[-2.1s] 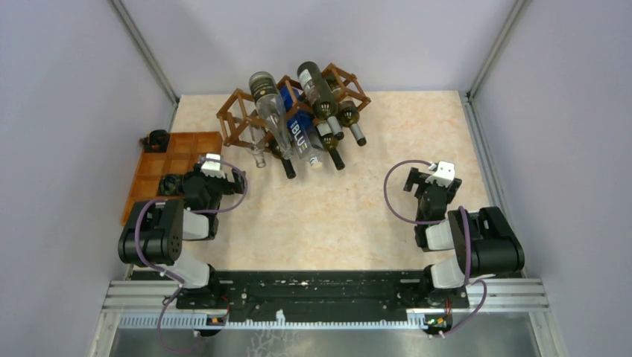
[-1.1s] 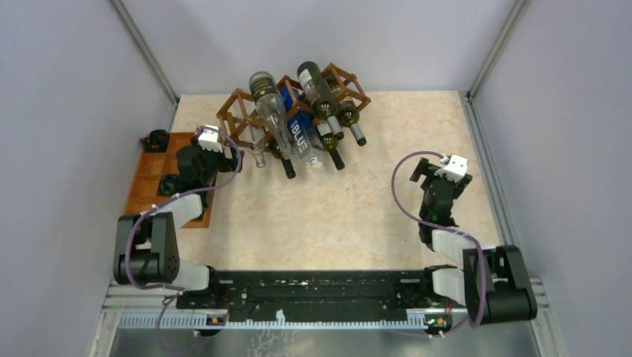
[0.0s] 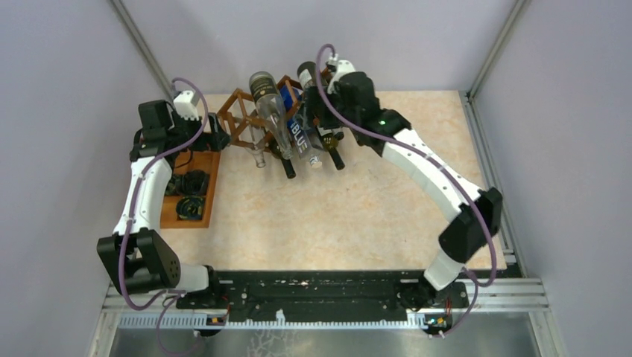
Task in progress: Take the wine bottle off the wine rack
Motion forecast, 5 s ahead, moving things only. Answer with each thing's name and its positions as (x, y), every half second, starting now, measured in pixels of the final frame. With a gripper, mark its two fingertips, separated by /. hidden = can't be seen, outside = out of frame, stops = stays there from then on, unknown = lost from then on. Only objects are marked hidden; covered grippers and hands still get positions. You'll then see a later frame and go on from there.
clear glass bottle: (271, 110) (271, 110) (271, 110) (271, 110) (272, 113) (274, 118) (277, 135) (274, 165) (270, 181) stops
robot's left gripper: (207, 136)/(230, 138) (208, 142)/(231, 144) (212, 141)/(234, 145) (216, 139)/(237, 147) (220, 135)/(240, 151) (230, 130)/(245, 158) (248, 135)/(256, 168) (256, 147)/(258, 177) (257, 158)/(256, 185) (254, 170)/(257, 199) (257, 181)/(266, 207)
robot's right gripper: (295, 118)/(322, 115) (268, 143)/(291, 137) (268, 147)/(287, 142) (272, 145)/(282, 144) (272, 143)/(282, 143) (282, 149)/(292, 148) (293, 168)/(302, 167) (289, 195)/(297, 193) (283, 210)/(291, 206) (274, 189)/(298, 177) (292, 153)/(321, 147)

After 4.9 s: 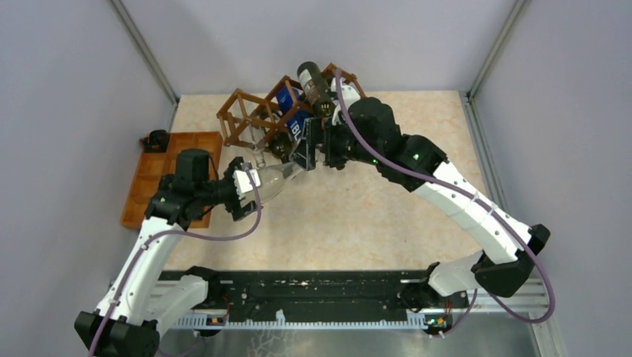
clear glass bottle: (271, 180) (270, 179) (267, 178) (301, 173) (367, 144) (412, 131) (418, 130) (412, 121) (409, 125) (409, 121) (412, 116)
robot's left gripper: (255, 178)/(263, 205) (262, 180)/(272, 203) (263, 180)/(274, 201) (266, 164)/(277, 188) (260, 148)/(274, 171) (255, 134)/(274, 153) (257, 134)/(276, 150) stops
robot's right gripper: (291, 157)/(319, 149) (282, 144)/(309, 141) (268, 141)/(278, 141) (290, 138)/(301, 137) (369, 102)/(383, 101) (422, 89)/(435, 91) (427, 94)/(438, 97) (421, 86)/(431, 88) (418, 88)/(428, 90) (412, 84)/(433, 89) (414, 56)/(445, 67)

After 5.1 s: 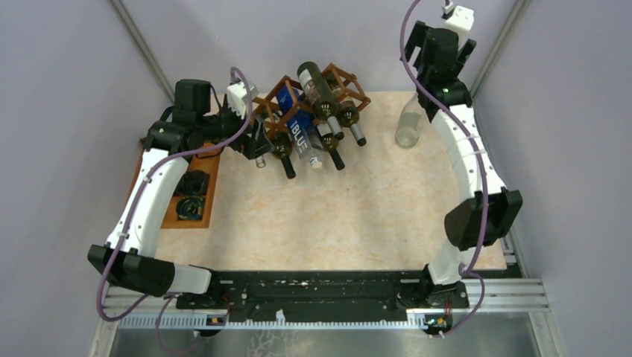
green wine bottle with brown and white label: (319, 96) (319, 96) (319, 96) (319, 95) (317, 93) (317, 95) (308, 101) (268, 158) (261, 177) (260, 177) (266, 172)
robot's left gripper: (253, 131)/(273, 146) (242, 130)/(264, 144) (240, 134)/(262, 149) (242, 136)/(263, 151) (243, 137)/(263, 153) (242, 138)/(262, 157) (242, 139)/(255, 169) (245, 146)/(249, 176) (248, 154)/(248, 181) (248, 158)/(247, 181) (247, 164)/(255, 190)
robot's right gripper: (413, 47)/(446, 58) (331, 82)/(363, 79) (319, 113)/(344, 109) (318, 126)/(339, 123) (321, 126)/(328, 125) (324, 130)/(331, 130) (321, 141)/(328, 140) (293, 194)/(299, 190) (285, 214)/(291, 209) (280, 214)/(292, 205) (292, 160)/(319, 149)

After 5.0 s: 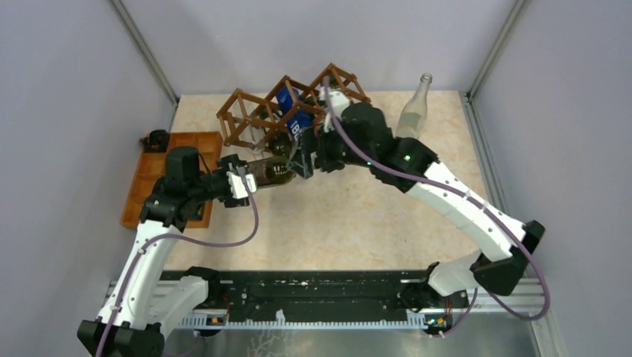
green wine bottle with brown and white label: (266, 173) (275, 169) (275, 169) (274, 166) (276, 162) (286, 161) (358, 151) (410, 147) (431, 142) (437, 137) (440, 136)
robot's left gripper: (246, 163)/(253, 189) (257, 168)/(268, 189) (255, 165)/(266, 186) (257, 161)/(269, 181) (256, 157)/(268, 176) (252, 146)/(267, 171) (248, 138)/(265, 162) (245, 139)/(264, 161) (245, 136)/(264, 158) (247, 136)/(265, 157) (245, 131)/(264, 152)
robot's right gripper: (288, 165)/(315, 153) (297, 139)/(325, 134) (300, 148)/(327, 148) (296, 148)/(322, 153) (283, 128)/(305, 135) (298, 118)/(305, 119) (373, 105)/(382, 105) (421, 109)/(430, 110) (441, 105)/(449, 107) (448, 103)/(455, 106) (450, 106)/(457, 109)

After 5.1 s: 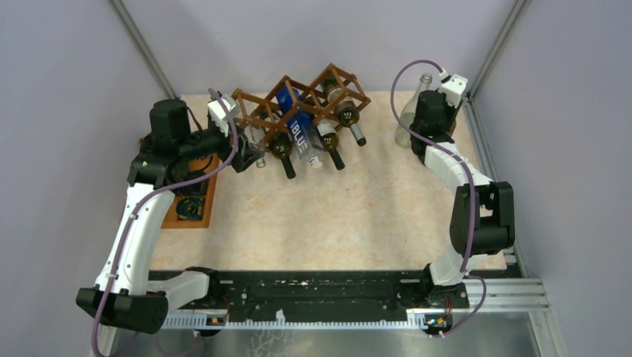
green wine bottle with tan label: (343, 106) (343, 106) (343, 106) (343, 106) (343, 106) (343, 106) (343, 108) (344, 113) (349, 130) (351, 146) (315, 168)
robot's left gripper: (245, 131)/(264, 152) (243, 131)/(263, 152) (240, 127)/(261, 147) (239, 127)/(260, 147) (240, 131)/(261, 151) (241, 131)/(261, 152) (241, 131)/(261, 152) (241, 132)/(261, 153) (243, 139)/(261, 164) (247, 139)/(260, 170) (276, 156)/(273, 188)
robot's right gripper: (449, 108)/(456, 111) (438, 100)/(465, 113) (419, 59)/(453, 73) (348, 115)/(376, 114) (343, 130)/(369, 127) (340, 134)/(357, 132) (344, 137)/(351, 136) (347, 144)/(354, 143) (356, 167)/(364, 167) (362, 181)/(369, 181) (324, 204)/(330, 201)

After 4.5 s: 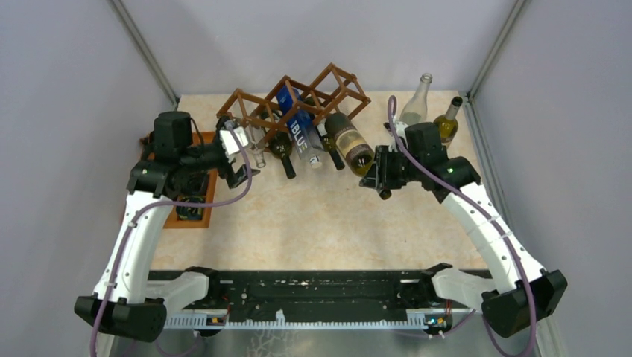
green wine bottle with tan label: (352, 147) (312, 169) (285, 186) (282, 191) (288, 177) (297, 159) (298, 157) (323, 159) (367, 146) (392, 126) (383, 124)
robot's left gripper: (248, 139)/(260, 170) (277, 158)/(273, 189) (274, 163)/(269, 192) (274, 169)/(268, 195) (273, 168)/(274, 195) (278, 163)/(286, 189) (285, 167)/(294, 190) (286, 164)/(296, 191) (283, 156)/(295, 181) (276, 149)/(292, 172) (272, 144)/(288, 166)
robot's right gripper: (362, 183)/(369, 182) (321, 205)/(328, 202) (304, 219)/(311, 216) (300, 225)/(306, 221) (302, 188)/(331, 177) (327, 151)/(358, 147) (293, 136)/(319, 133) (310, 124)/(318, 124) (370, 115)/(380, 114) (394, 93)/(403, 93) (383, 96)/(392, 95)

